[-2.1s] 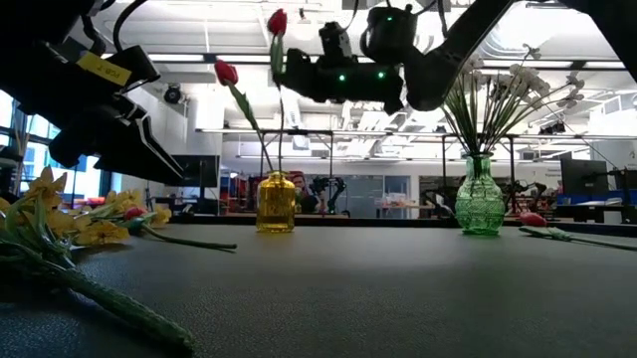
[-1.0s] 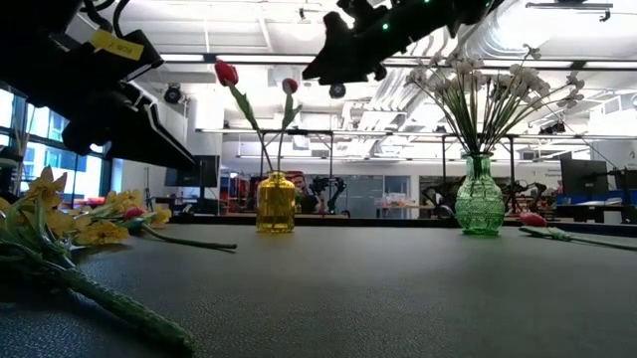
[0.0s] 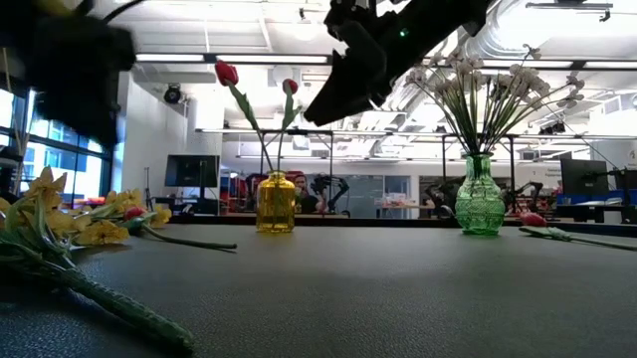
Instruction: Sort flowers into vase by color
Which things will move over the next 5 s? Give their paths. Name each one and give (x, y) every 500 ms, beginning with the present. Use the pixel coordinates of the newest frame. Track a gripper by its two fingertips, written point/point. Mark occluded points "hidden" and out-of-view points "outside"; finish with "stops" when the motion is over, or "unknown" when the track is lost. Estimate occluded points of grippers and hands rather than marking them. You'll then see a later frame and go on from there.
yellow flower bunch: (108, 212) (108, 212) (108, 212) (112, 212) (137, 212) (181, 147) (229, 8) (278, 2) (293, 2) (397, 15) (479, 30)
red tulip: (159, 230) (159, 230) (159, 230) (161, 230) (170, 233) (213, 242) (223, 245) stops
left gripper: (115, 143)/(108, 145) (96, 171)/(82, 172) (77, 199)/(56, 199) (62, 220)/(38, 221) (65, 219)/(53, 221) (108, 151)/(100, 156) (158, 47)/(154, 53) (288, 8)/(285, 14) (294, 33)/(291, 39) (265, 62)/(262, 68) (240, 82)/(237, 89)
right gripper: (304, 116)/(317, 124) (305, 118)/(318, 126) (307, 120)/(319, 128) (332, 129)/(344, 136) (450, 166)/(464, 168) (428, 161)/(445, 169) (337, 104)/(335, 121) (294, 6)/(297, 12) (291, 3)/(302, 8) (393, 32)/(403, 38) (475, 60)/(484, 66)

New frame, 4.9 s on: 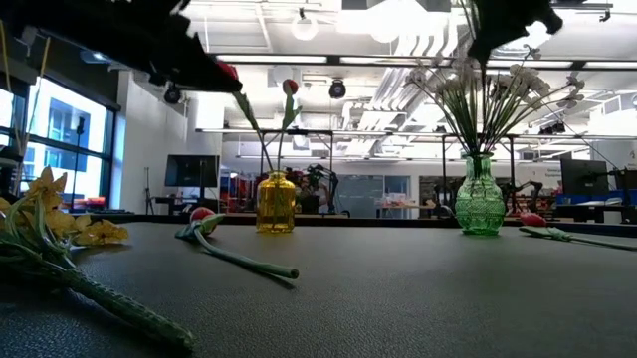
yellow flower bunch: (480, 25) (477, 48) (474, 72) (472, 87) (473, 89) stops
red tulip: (563, 234) (563, 234) (563, 234) (563, 234) (563, 234) (563, 234) (563, 234) (563, 234) (543, 220) (524, 207) (495, 205)
left gripper: (242, 85)/(239, 91) (233, 74)/(229, 85) (223, 64)/(219, 79) (214, 59)/(209, 77) (203, 62)/(198, 79) (193, 66)/(188, 82) (186, 68)/(181, 84) stops
right gripper: (476, 56)/(485, 62) (473, 79)/(483, 84) (470, 102)/(481, 106) (479, 117)/(491, 121) (505, 117)/(518, 124) (530, 118)/(545, 127) (555, 147)/(572, 156) (580, 220)/(600, 222) (575, 210)/(593, 211) (570, 201)/(585, 201) (540, 203)/(553, 204)

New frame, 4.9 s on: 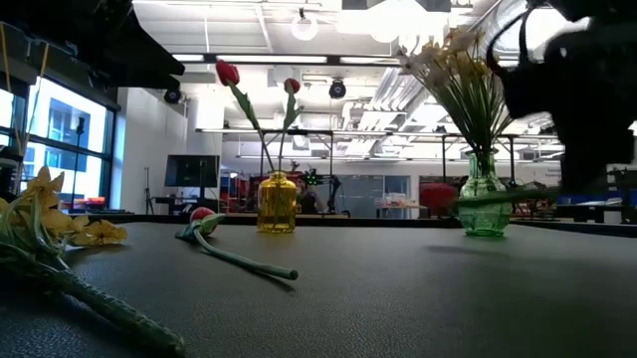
red tulip: (508, 196) (443, 240) (437, 239) (425, 238) (359, 169) (284, 64) (296, 57) (290, 66) (280, 89) (260, 108) (252, 110)
left gripper: (185, 69)/(180, 85) (185, 69)/(180, 85) (186, 74)/(181, 89) (187, 80)/(181, 94) stops
right gripper: (565, 193)/(579, 193) (440, 245)/(450, 247) (420, 242)/(433, 242) (400, 240)/(413, 239) (340, 167)/(348, 168) (278, 52)/(284, 56) (292, 42)/(298, 45) (286, 53)/(291, 56) (273, 82)/(279, 84) (271, 76)/(283, 86) (288, 24)/(297, 33)

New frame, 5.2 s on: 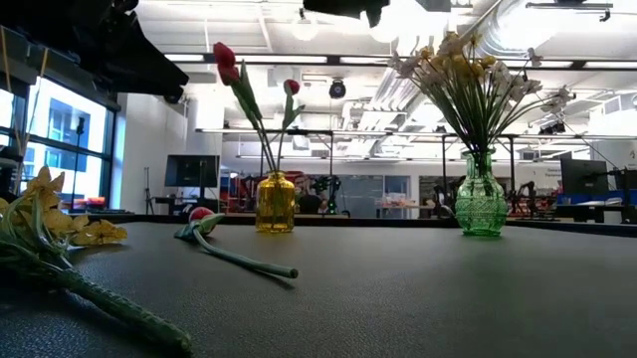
red tulip: (223, 245) (223, 245) (223, 245) (223, 245) (223, 245) (223, 245) (228, 245) (236, 245) stops
yellow flower bunch: (56, 258) (56, 258) (56, 258) (56, 258) (56, 258) (56, 258) (75, 245) (212, 177) (393, 130) (443, 200) (461, 231)
left gripper: (189, 78)/(183, 92) (195, 74)/(183, 87) (199, 62)/(194, 84) outside outside outside outside outside outside outside outside
right gripper: (297, 0)/(304, 7) (307, 25)/(311, 52) (284, 28)/(295, 56) (182, 83)/(226, 108) (81, 139)/(157, 160) (4, 205)/(94, 218) (69, 268)/(114, 264) (278, 197)/(301, 197) (477, 126)/(497, 125) (489, 198)/(519, 188) (478, 246)/(517, 232)

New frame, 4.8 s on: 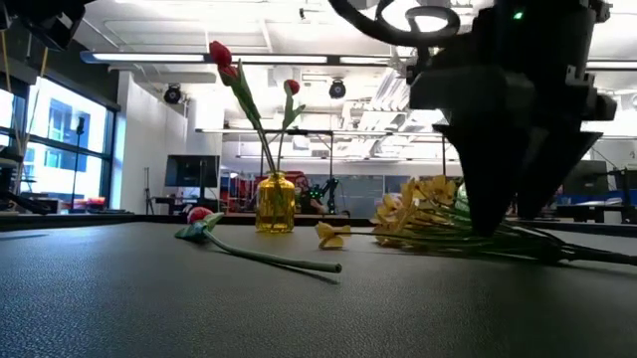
yellow flower bunch: (463, 229) (458, 234) (446, 209) (455, 220) (460, 227) (454, 223) (439, 175) (415, 64) (454, 10) (489, 12) (488, 16)
left gripper: outside outside outside outside outside outside outside outside (253, 1)/(264, 25) (259, 1)/(262, 17) (258, 0)/(258, 7)
right gripper: (484, 236)/(526, 219) (470, 263)/(504, 253) (510, 231)/(527, 229) (500, 234)/(527, 226) (491, 247)/(522, 236) (487, 254)/(509, 247) (466, 196)/(480, 196) (418, 65)/(426, 69) outside (485, 36)/(494, 39) (481, 33)/(490, 36)

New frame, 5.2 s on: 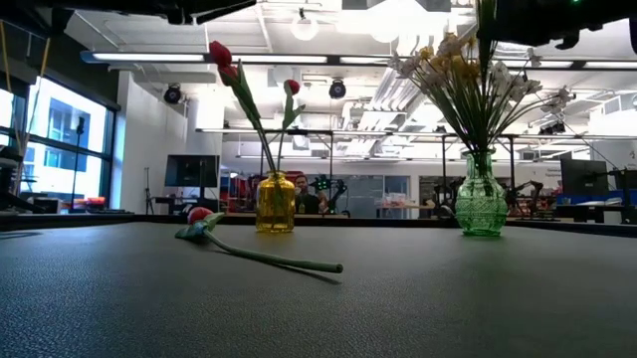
yellow flower bunch: (486, 15) (476, 38) (478, 62) (484, 77) (487, 85) (484, 83) (483, 79) stops
right gripper: (479, 32)/(487, 34) (470, 46)/(478, 48) (468, 66)/(476, 69) (473, 91)/(481, 95) (476, 105)/(484, 109) (473, 106)/(481, 110) (470, 96)/(479, 100) (468, 84)/(479, 89) (471, 89)/(483, 95) (478, 79)/(491, 89) (485, 68)/(499, 83)

